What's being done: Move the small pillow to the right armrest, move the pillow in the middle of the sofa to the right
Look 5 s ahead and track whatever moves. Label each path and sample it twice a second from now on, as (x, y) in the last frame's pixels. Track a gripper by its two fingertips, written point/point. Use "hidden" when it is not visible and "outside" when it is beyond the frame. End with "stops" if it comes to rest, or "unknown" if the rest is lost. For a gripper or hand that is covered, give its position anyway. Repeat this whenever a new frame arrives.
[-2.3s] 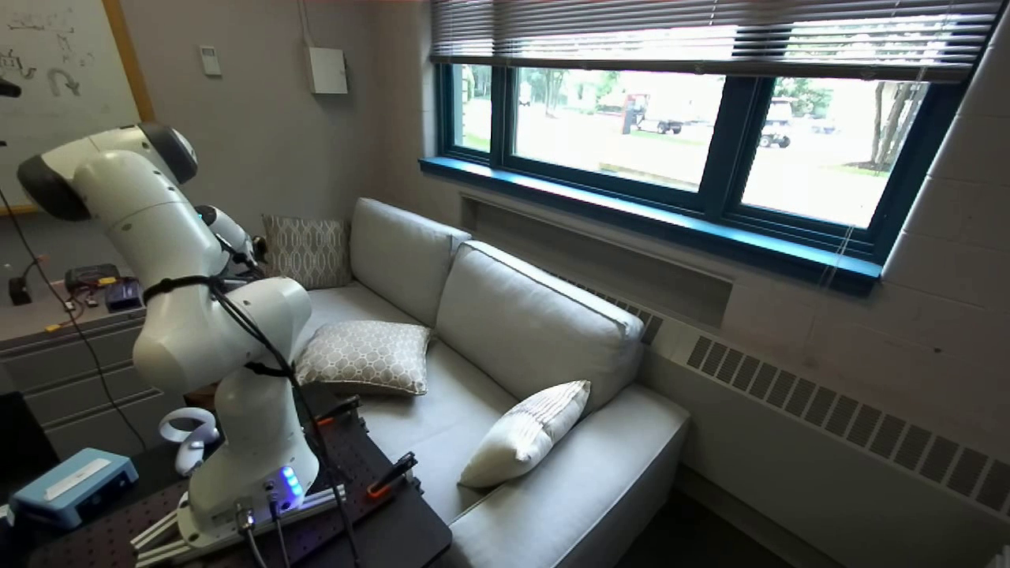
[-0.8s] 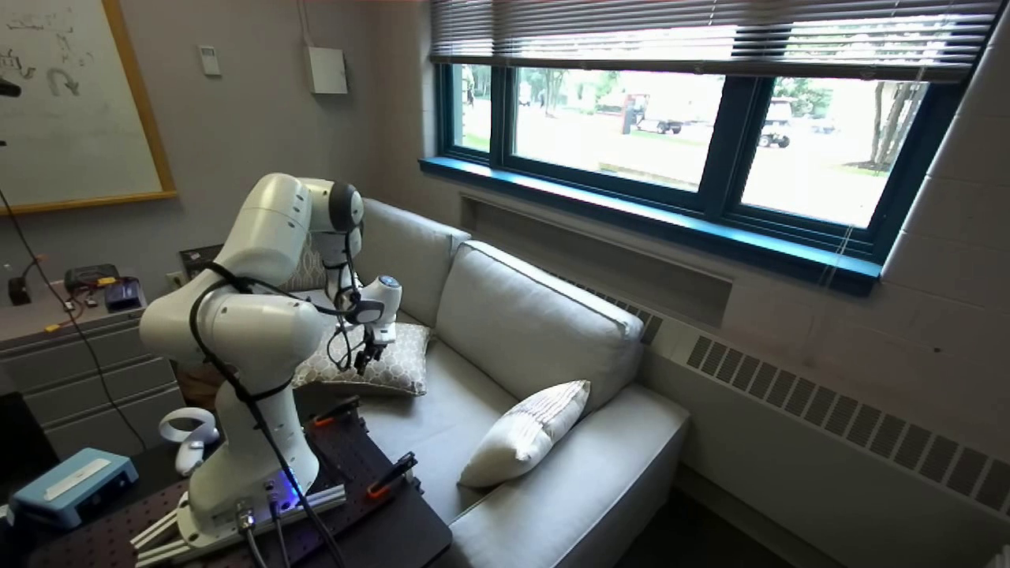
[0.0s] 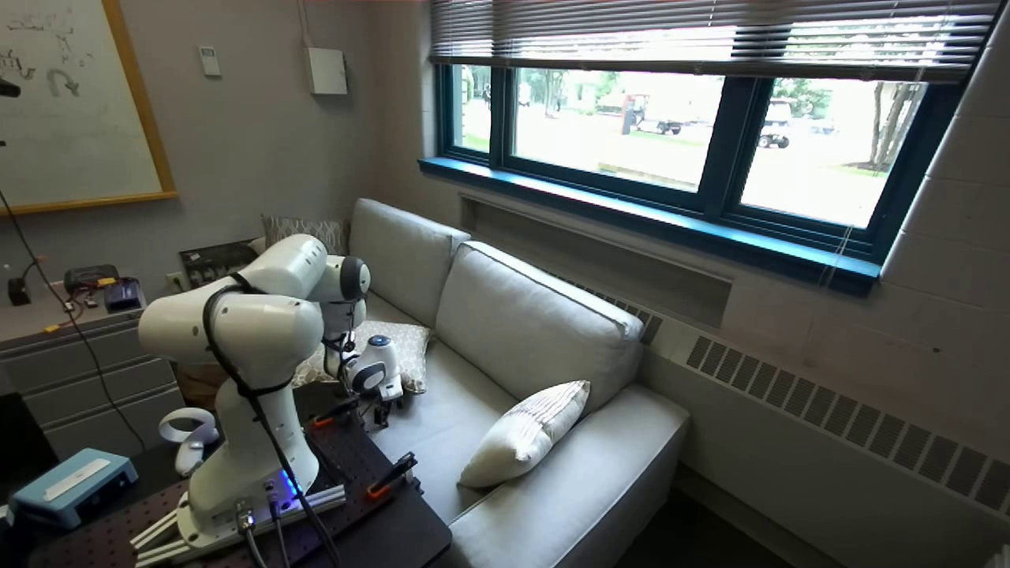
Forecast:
gripper: (387, 425)/(400, 407) (390, 405)/(402, 385) (381, 419)/(396, 399) (389, 407)/(404, 386) (395, 379)/(406, 358) (400, 391)/(412, 371) (396, 394)/(408, 373) (390, 399)/(403, 379) (384, 421)/(398, 401) (383, 418)/(396, 398) (382, 396)/(393, 375)

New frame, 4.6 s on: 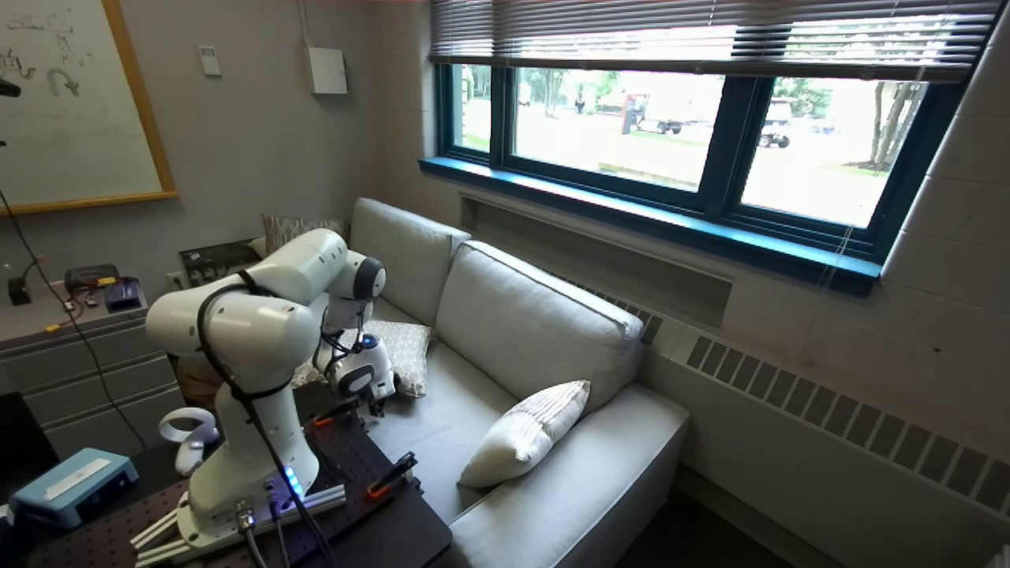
gripper: (383, 415)/(395, 394) (380, 393)/(391, 371) (372, 395)/(384, 373) (371, 392)/(384, 370) (386, 387)/(397, 366) (412, 398)/(424, 378) (419, 388)/(432, 368) (419, 387)/(428, 373) (419, 384)/(422, 381) (414, 384)/(416, 381) (396, 361)/(397, 359)

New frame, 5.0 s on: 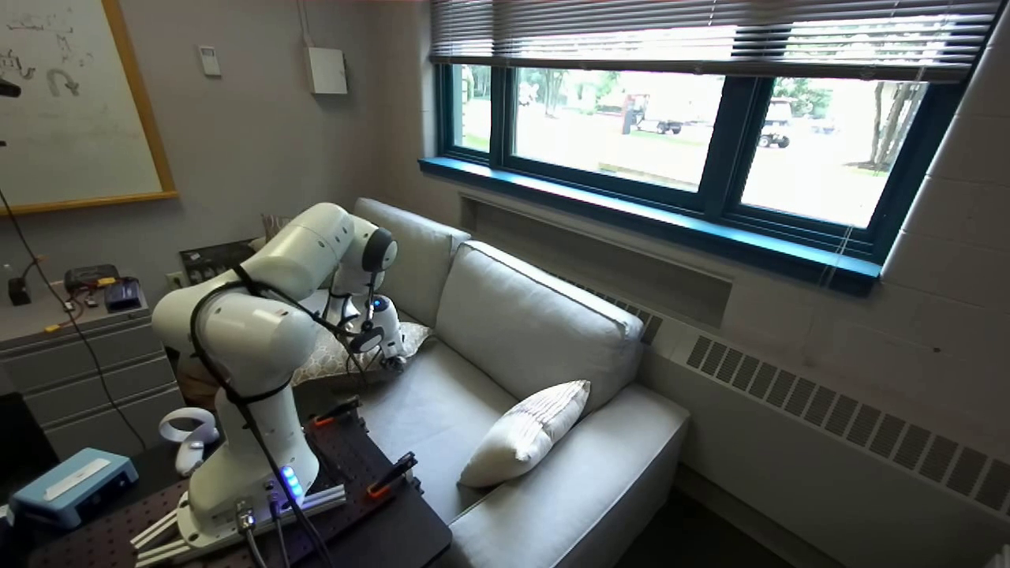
grey patterned pillow: (358, 350) (351, 331) (366, 332) (382, 334) (387, 348) (395, 352) (404, 352) (444, 362) (470, 374) (463, 362) (453, 353)
gripper: (396, 361)/(397, 359) (402, 318)/(403, 315) (413, 290)/(415, 288) (412, 287)/(414, 285) (403, 299)/(406, 297) (409, 305)/(412, 303) (435, 298)/(437, 296) (475, 300)/(477, 298) (498, 299)/(500, 297) (481, 280)/(483, 278) (467, 265)/(468, 263)

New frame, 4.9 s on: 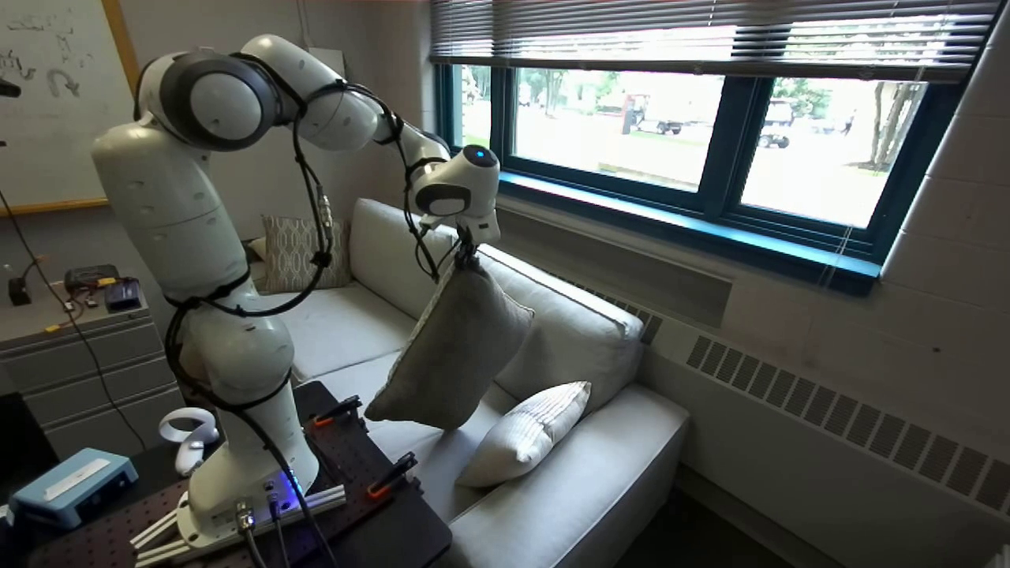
grey patterned pillow: (453, 350) (456, 374) (462, 383) (473, 387) (483, 394) (487, 397) (489, 398) (491, 399) (491, 401) (485, 400) (478, 398)
gripper: (467, 264)/(469, 262) (467, 291)/(468, 289) (467, 308)/(468, 306) (490, 315)/(490, 313) (511, 334)/(512, 333) (527, 342)/(528, 340) (533, 346)/(541, 340) (545, 359)/(564, 348) (557, 373)/(582, 363) (548, 368)/(574, 359) (533, 356)/(560, 345)

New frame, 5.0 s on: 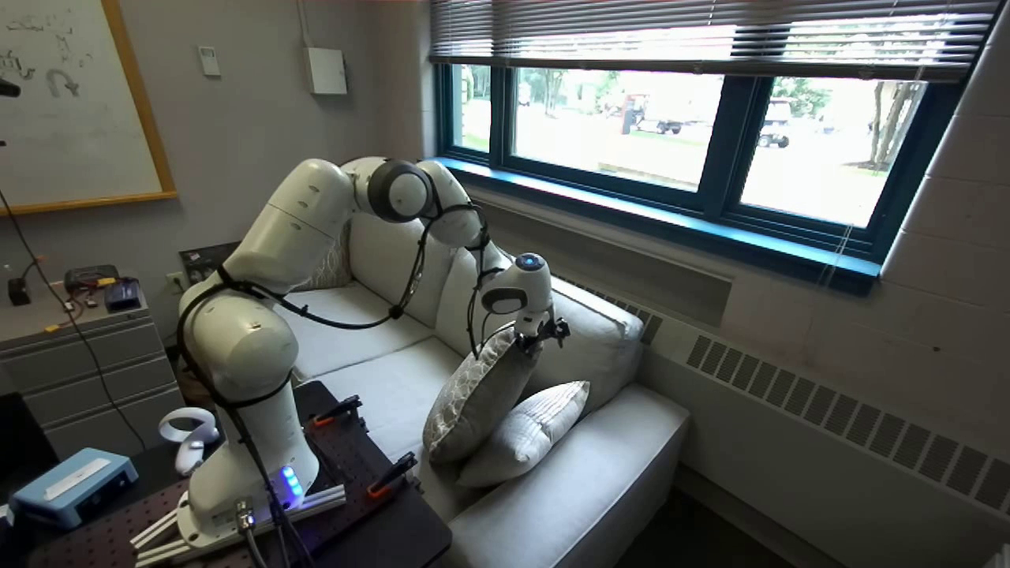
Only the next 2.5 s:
gripper: (533, 356)/(560, 345) (518, 359)/(545, 347) (515, 351)/(541, 340) (529, 327)/(553, 316) (552, 359)/(578, 349) (556, 367)/(583, 356)

